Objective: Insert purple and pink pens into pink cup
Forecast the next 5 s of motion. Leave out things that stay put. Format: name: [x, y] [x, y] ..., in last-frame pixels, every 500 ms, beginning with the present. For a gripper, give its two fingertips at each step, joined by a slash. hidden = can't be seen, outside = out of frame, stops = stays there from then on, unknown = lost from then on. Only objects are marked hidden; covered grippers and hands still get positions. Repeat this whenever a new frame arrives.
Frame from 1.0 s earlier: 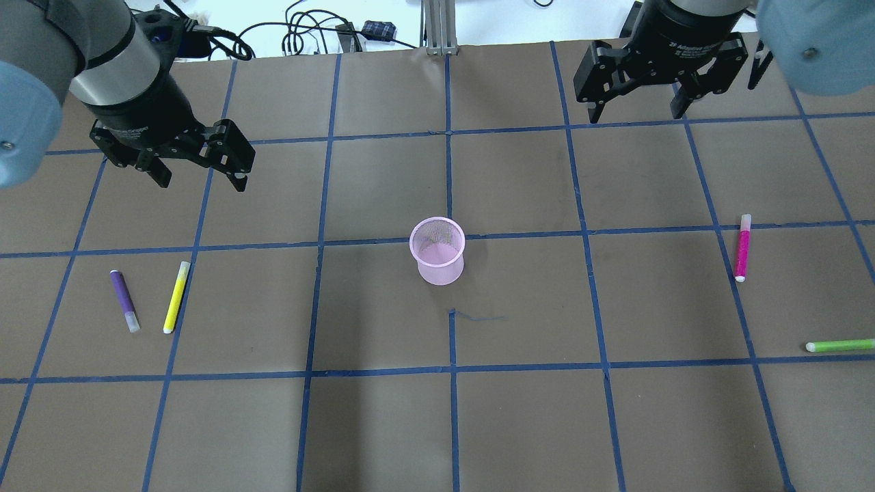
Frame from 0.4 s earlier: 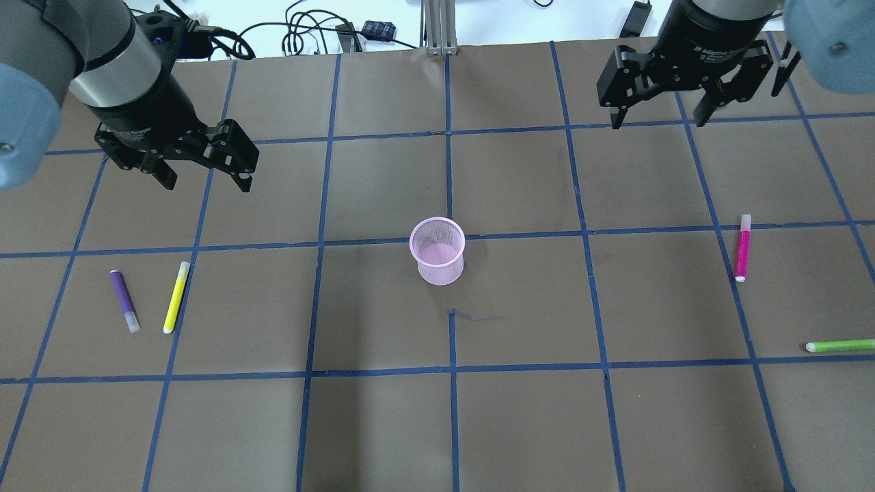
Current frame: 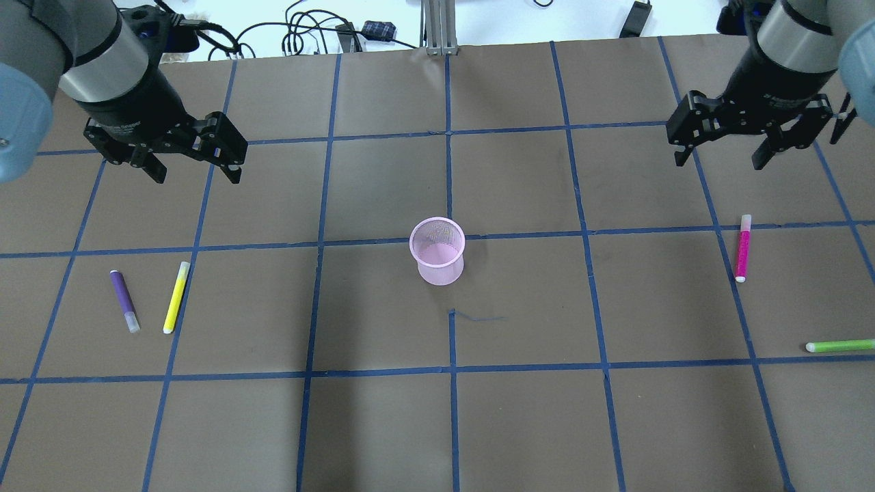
pink pen: [742, 247] [742, 247] [742, 247] [742, 247] [742, 247] [760, 248] [745, 237] [617, 213] [517, 205] [421, 200] [420, 216]
purple pen: [124, 301] [124, 301] [124, 301] [124, 301] [124, 301] [124, 301] [124, 301] [124, 301] [115, 291] [103, 280] [133, 240]
robot's left gripper: [167, 179]/[235, 179] [84, 187]/[150, 174] [42, 230]/[102, 208] [59, 254]/[111, 231] [72, 274]/[120, 250] [86, 286]/[127, 264] [95, 289]/[132, 269] [105, 290]/[133, 274] [113, 287]/[125, 281] [96, 265]/[105, 260] [78, 201]/[88, 197]
robot's right gripper: [679, 160]/[751, 164] [720, 227]/[781, 239] [715, 268]/[770, 284] [718, 261]/[767, 275] [727, 267]/[752, 274] [750, 279]/[761, 282] [738, 267]/[748, 270] [612, 235]/[621, 240] [460, 195]/[467, 205] [391, 202]/[395, 213] [384, 218]/[387, 229]

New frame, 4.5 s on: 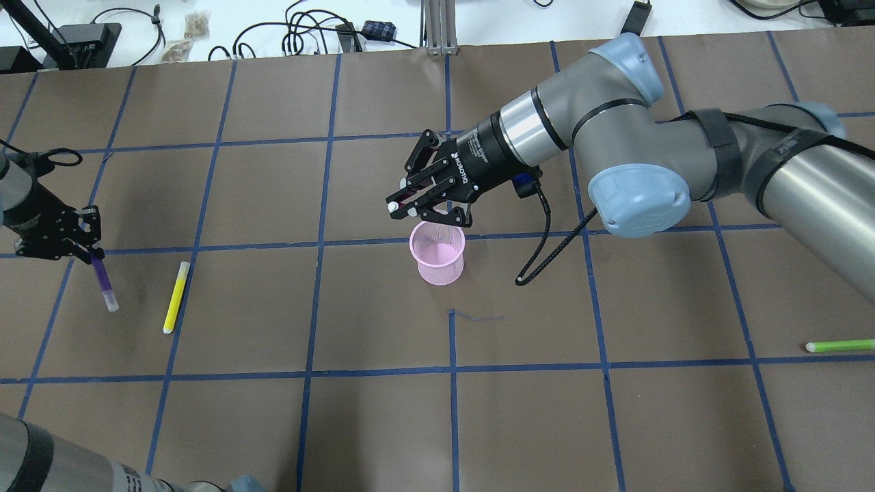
pink pen: [414, 200] [421, 217] [427, 235] [433, 252] [433, 253] [433, 253] [433, 253] [433, 253] hidden hidden [433, 253]
purple pen: [103, 279] [135, 236] [168, 194] [200, 151] [303, 152] [377, 168] [420, 187] hidden hidden hidden [437, 235]
robot's left gripper: [93, 260]/[102, 256] [78, 196]/[89, 193] [115, 156]/[126, 154] [185, 122]/[196, 119] [290, 113]/[301, 110] [368, 142]/[378, 138] [401, 166]/[410, 161] [407, 187]/[416, 182] [409, 200]/[418, 195] [395, 201]/[423, 187] [376, 178]/[430, 165]
robot's right gripper: [389, 204]/[393, 215] [384, 220]/[388, 230] [395, 223]/[398, 237] [452, 151]/[468, 198] [542, 136]/[587, 171] [611, 152]/[681, 165] [629, 156]/[704, 155] stops

